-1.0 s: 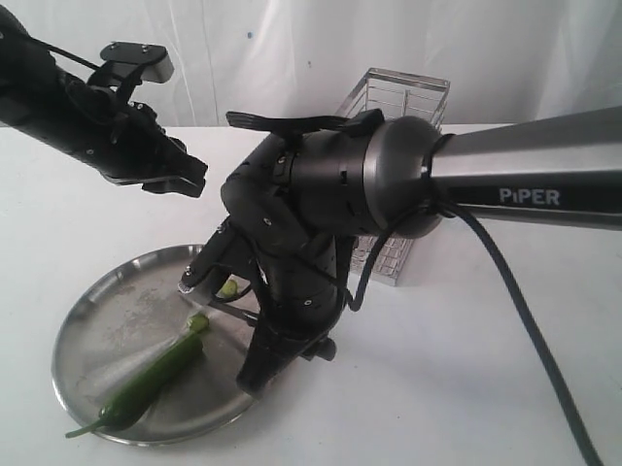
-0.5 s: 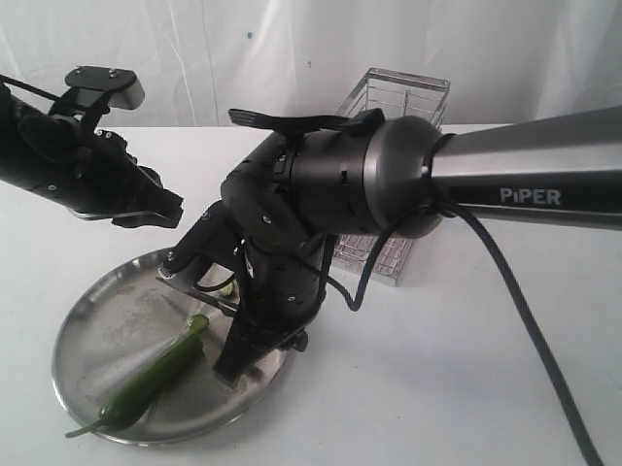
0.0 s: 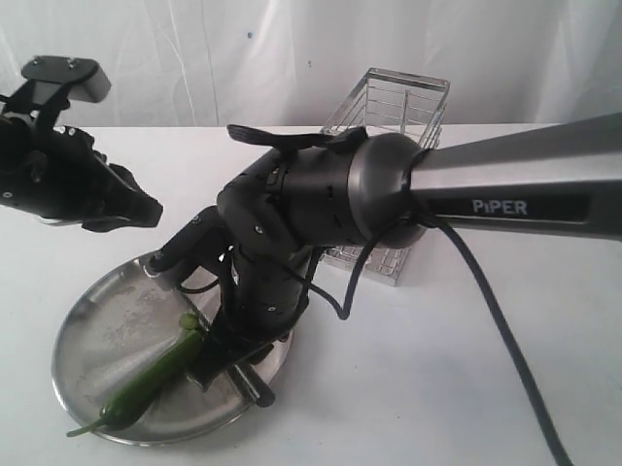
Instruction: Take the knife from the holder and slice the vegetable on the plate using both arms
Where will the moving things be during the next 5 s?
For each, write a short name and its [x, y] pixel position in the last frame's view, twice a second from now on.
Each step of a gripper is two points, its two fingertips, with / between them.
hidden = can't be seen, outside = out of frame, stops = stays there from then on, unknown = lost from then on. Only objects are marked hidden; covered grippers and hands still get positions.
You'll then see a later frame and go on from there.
robot's left gripper: [138, 210]/[168, 213] [90, 129]/[94, 129] outside outside outside outside outside outside outside outside outside
robot's right gripper: [247, 360]/[270, 332] [230, 282]/[235, 277] [258, 243]/[258, 243] [345, 173]/[345, 172] [515, 233]/[515, 233] [602, 354]/[602, 354] [603, 359]/[603, 359] stops

